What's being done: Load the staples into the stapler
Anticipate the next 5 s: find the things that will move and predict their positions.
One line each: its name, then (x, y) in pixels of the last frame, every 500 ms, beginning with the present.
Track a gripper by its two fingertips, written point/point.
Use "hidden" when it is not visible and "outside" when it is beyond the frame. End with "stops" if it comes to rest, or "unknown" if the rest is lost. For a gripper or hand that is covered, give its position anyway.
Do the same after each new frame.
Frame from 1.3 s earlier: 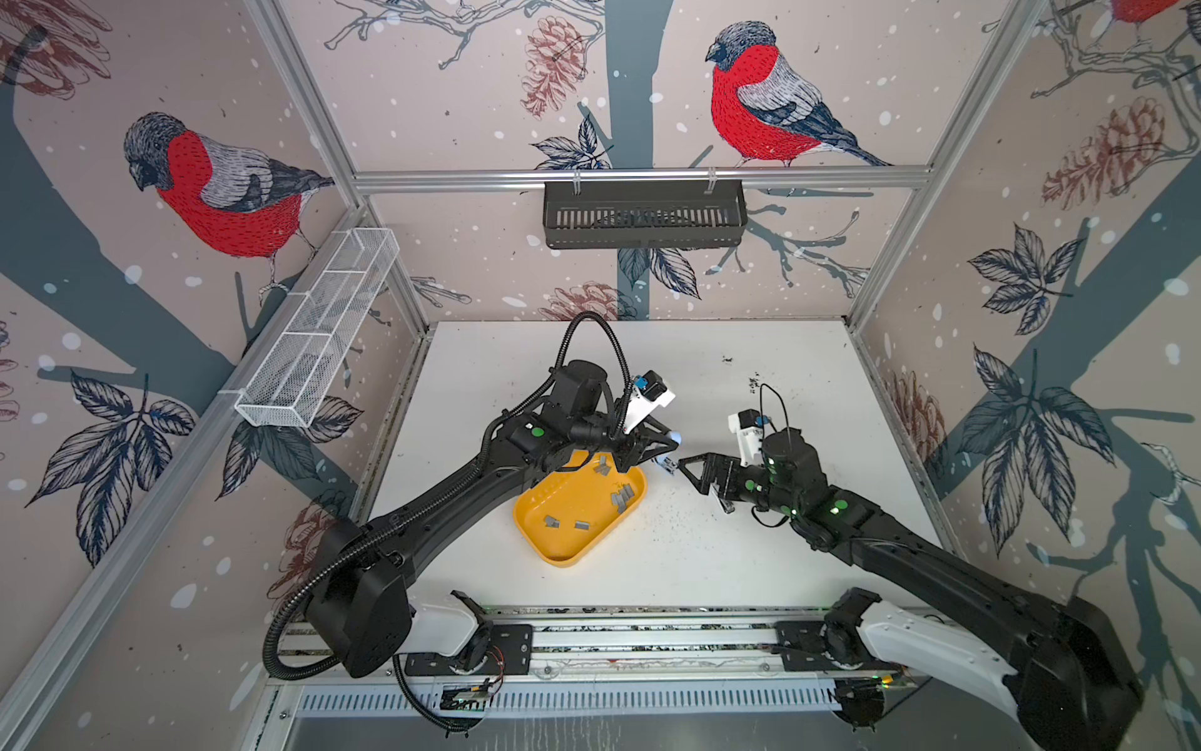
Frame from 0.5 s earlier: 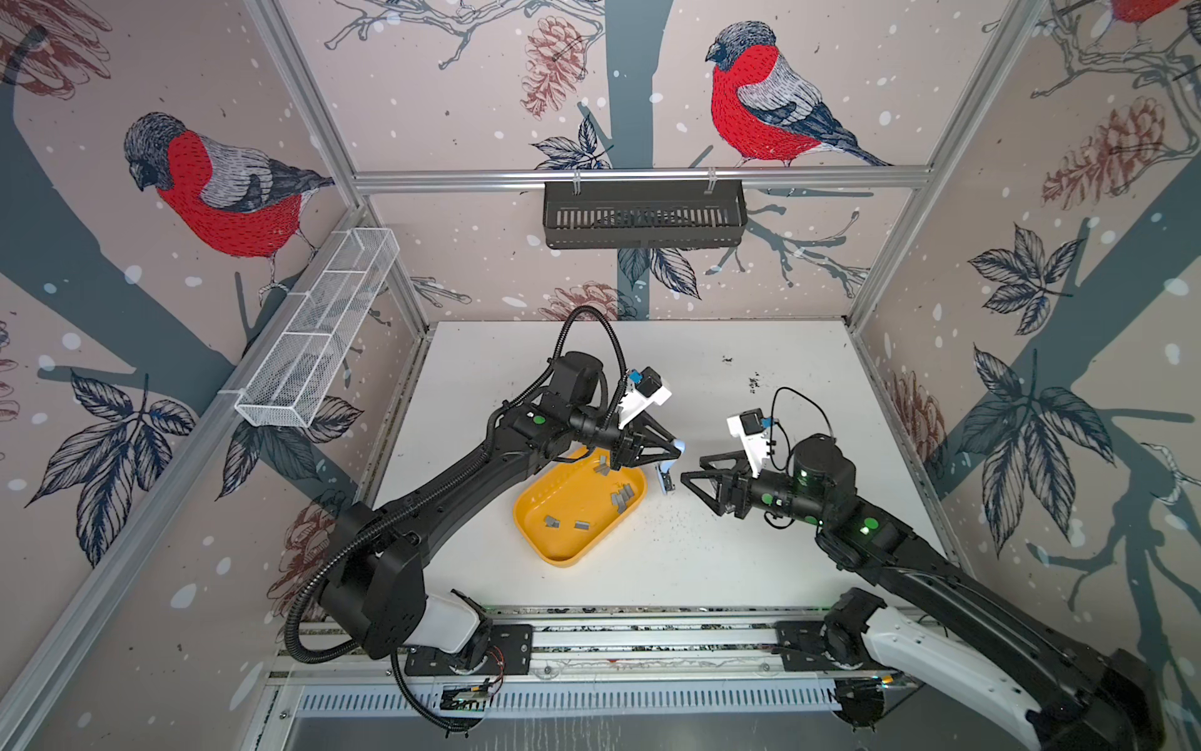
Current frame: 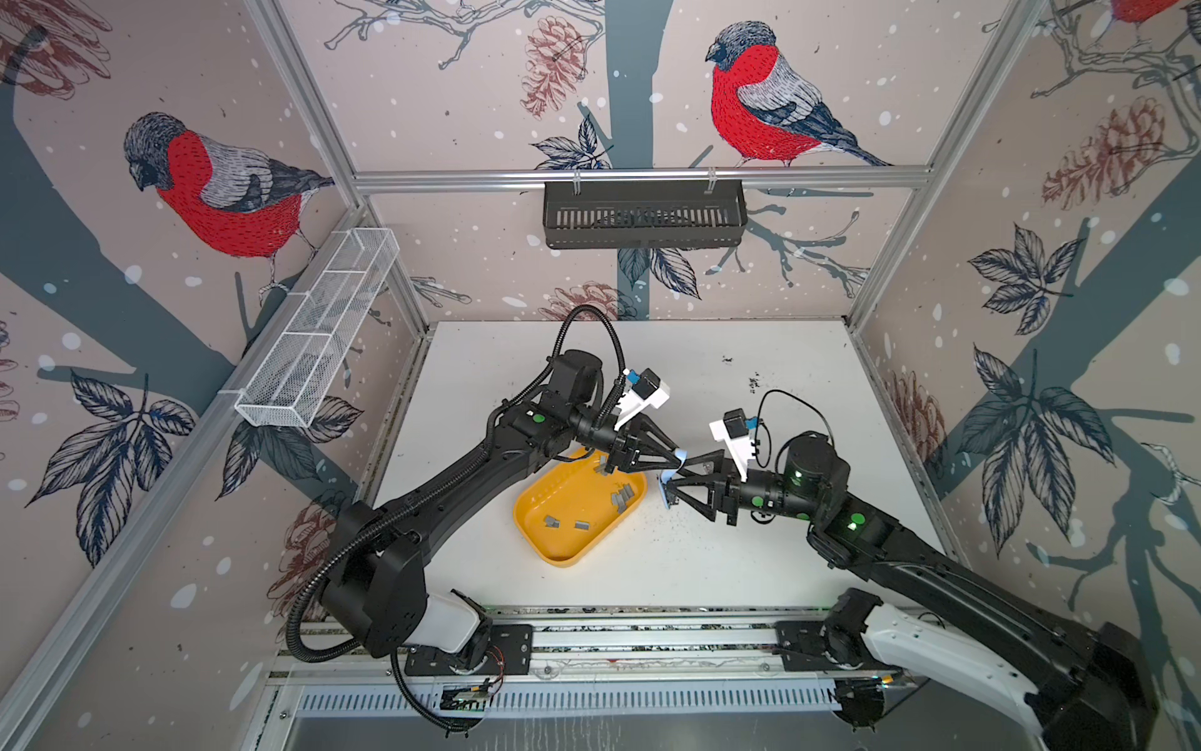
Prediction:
light blue stapler: (670, 481) (679, 479) (687, 478) (696, 477) (704, 479) hidden (681, 492) stops
robot's left gripper: (680, 453)/(679, 463) (680, 454)/(679, 464) (679, 452)/(679, 464) (656, 407)/(668, 453) (631, 402)/(653, 452) (630, 399)/(652, 450) (634, 400)/(655, 451) (636, 401)/(657, 452) (637, 400)/(657, 451) (638, 400)/(663, 447) (608, 427)/(636, 447)
robot's right gripper: (668, 485)/(674, 468) (659, 478)/(664, 468) (661, 474)/(664, 467) (683, 471)/(691, 466) (680, 477)/(690, 473) (674, 489)/(685, 485) (672, 490)/(683, 487) (669, 490)/(685, 486) (672, 481)/(694, 476) (693, 455)/(732, 449) (725, 445)/(769, 432)

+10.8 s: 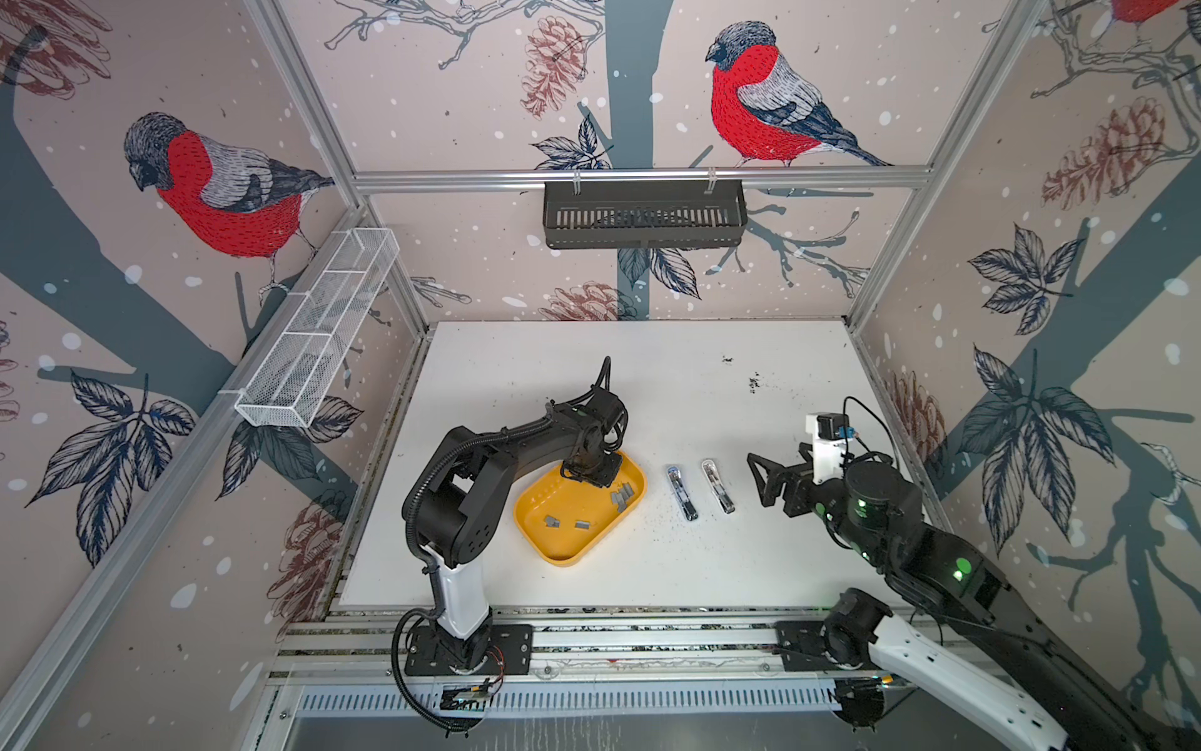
robot's left gripper: (598, 478)/(607, 481) (598, 471)/(606, 474) (602, 463)/(609, 466) (642, 486)/(649, 490) (666, 541)/(674, 545) (673, 553)/(681, 556) (669, 548)/(685, 556) (670, 520)/(688, 531) (646, 456)/(671, 480) (652, 449)/(665, 502) (651, 464)/(656, 519)
robot's right gripper: (749, 456)/(797, 447) (749, 456)/(797, 447) (750, 456)/(797, 446) (753, 453)/(801, 448) (756, 456)/(804, 452) (757, 458)/(805, 454) (757, 458)/(805, 454) (754, 456)/(803, 452) (749, 464)/(790, 467) (721, 507)/(753, 515) (696, 528)/(720, 533)

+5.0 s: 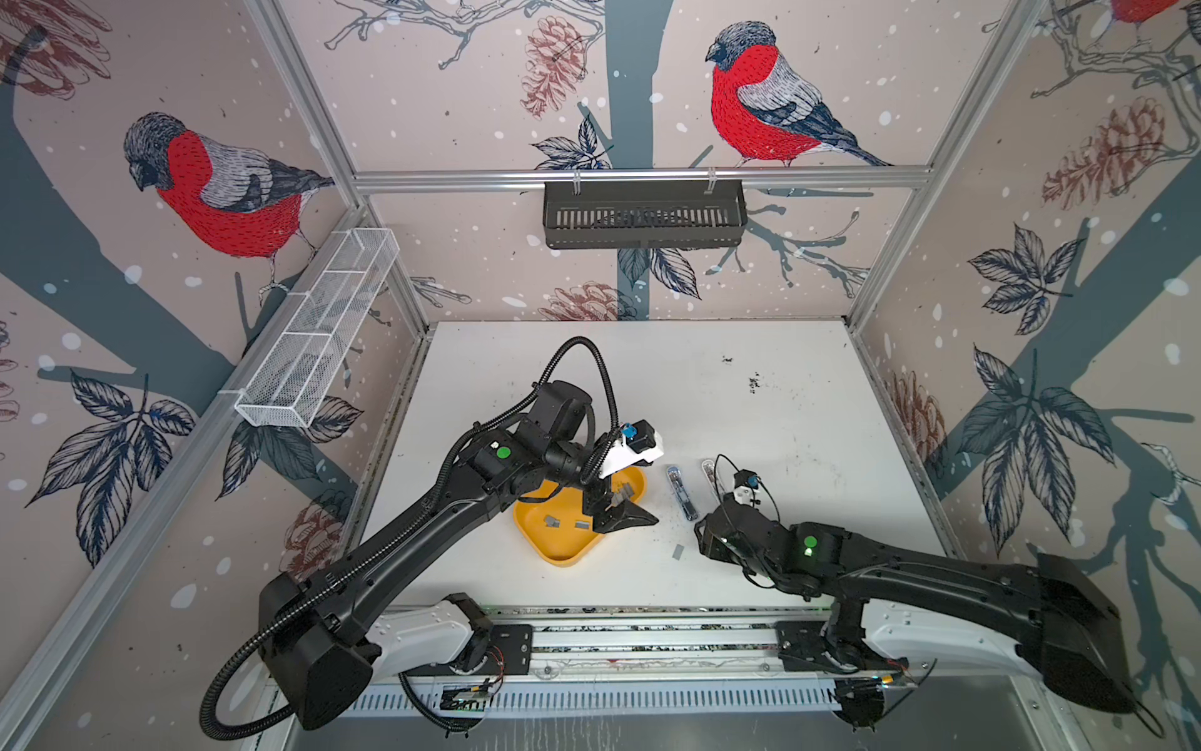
robot's right gripper: (696, 528)/(720, 533) (679, 540)/(697, 544) (673, 542)/(689, 545) (673, 546)/(687, 548) (671, 547)/(683, 548) (666, 545)/(677, 546) (669, 547)/(680, 545) (668, 548)/(677, 546) (669, 550)/(678, 548) (677, 549)/(683, 547) (708, 512)/(714, 511)

